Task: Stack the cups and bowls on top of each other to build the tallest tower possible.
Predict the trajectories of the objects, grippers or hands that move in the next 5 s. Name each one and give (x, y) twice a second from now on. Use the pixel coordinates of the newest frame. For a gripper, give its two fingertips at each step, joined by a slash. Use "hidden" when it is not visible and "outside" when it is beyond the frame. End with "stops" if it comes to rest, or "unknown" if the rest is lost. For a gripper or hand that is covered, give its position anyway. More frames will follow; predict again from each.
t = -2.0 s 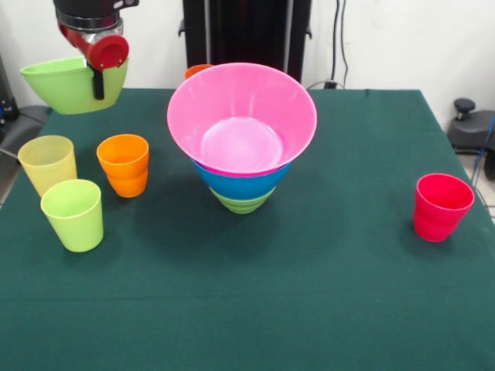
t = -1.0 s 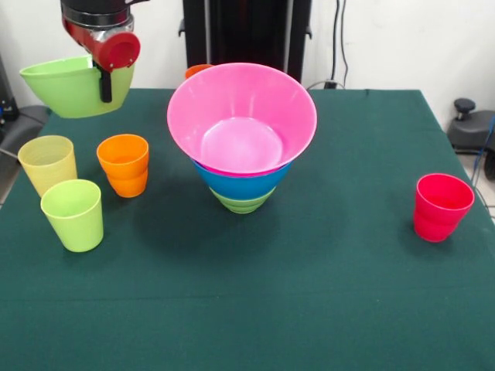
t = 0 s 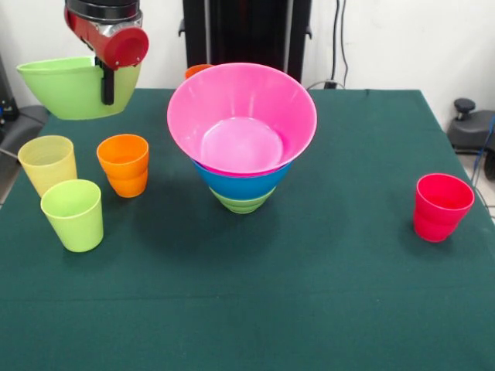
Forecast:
light green bowl: (80, 87) (88, 95) (103, 100) (111, 101) (113, 97) (109, 84) (104, 79) (97, 78) (93, 79) (97, 82) (102, 86)
gripper: (105, 101)/(105, 101) (110, 109)/(110, 109) (125, 116)/(125, 116) (134, 120)/(134, 120) (138, 119)/(138, 119) (134, 105)/(134, 105) (131, 100)/(131, 100) (123, 99)/(123, 99) (109, 97)/(109, 97) (117, 102)/(117, 102) (122, 107)/(122, 107)

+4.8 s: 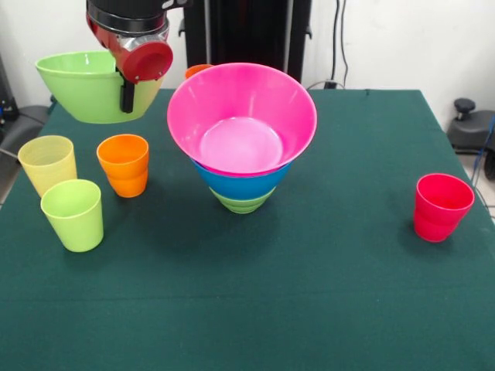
light green bowl: (101, 86) (104, 86) (112, 85) (123, 89) (120, 90) (126, 89) (133, 88) (137, 89) (139, 92) (149, 90) (159, 89)
gripper: (122, 107)/(122, 107) (124, 107)/(124, 107) (133, 106)/(133, 106) (141, 112)/(141, 112) (136, 113)/(136, 113) (141, 113)/(141, 113) (149, 111)/(149, 111) (151, 111)/(151, 111) (155, 115)/(155, 115) (162, 114)/(162, 114) (173, 113)/(173, 113)

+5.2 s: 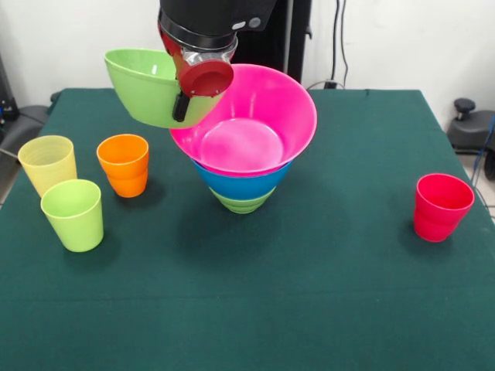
light green bowl: (164, 88) (169, 88) (175, 86) (188, 83) (207, 80) (230, 77) (225, 78) (215, 77) (210, 82) (207, 86) (207, 86)
gripper: (174, 115)/(174, 115) (179, 115)/(179, 115) (183, 111)/(183, 111) (195, 108)/(195, 108) (211, 104)/(211, 104) (230, 102)/(230, 102) (221, 102)/(221, 102) (210, 102)/(210, 102) (205, 106)/(205, 106) stops

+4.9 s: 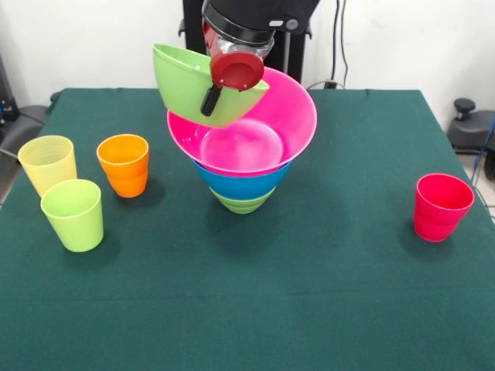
light green bowl: (207, 86) (208, 88) (216, 91) (225, 93) (225, 94) (221, 96) (218, 98) (217, 103) (213, 106) (216, 109) (219, 110)
large pink bowl: (242, 120) (242, 120) (242, 120) (242, 120) (242, 120) (242, 120) (242, 120) (241, 121) (241, 130) stops
gripper: (202, 108)/(202, 108) (203, 111)/(203, 111) (214, 114)/(214, 114) (224, 114)/(224, 114) (222, 114)/(222, 114) (215, 118)/(215, 118) (214, 119)/(214, 119) (211, 125)/(211, 125) (209, 128)/(209, 128) (212, 131)/(212, 131) (215, 131)/(215, 131)

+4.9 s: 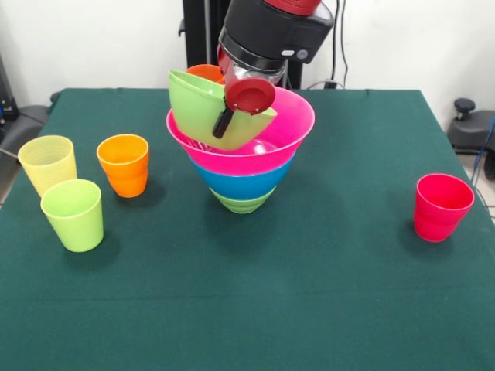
light green bowl: (219, 110) (221, 111) (222, 111) (223, 122) (226, 129) stops
gripper: (214, 131)/(214, 131) (216, 132)/(216, 132) (217, 132)/(217, 132) (217, 135)/(216, 129) (218, 142)/(215, 122) (219, 142)/(215, 121) (215, 132)/(212, 112) (202, 101)/(202, 80) (159, 81)/(163, 62) (122, 68)/(131, 51) (104, 76)/(113, 58)

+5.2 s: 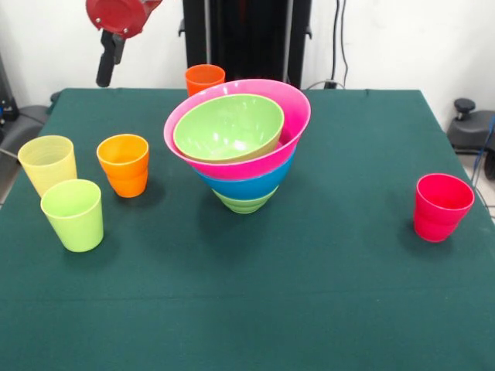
gripper: (99, 82)/(108, 65) (78, 97)/(88, 80) (61, 104)/(70, 87) (52, 117)/(61, 100) (57, 127)/(64, 110) (69, 133)/(75, 115) (72, 131)/(79, 113) (71, 125)/(77, 107) (66, 125)/(73, 108) (59, 129)/(66, 113) (62, 132)/(68, 116)

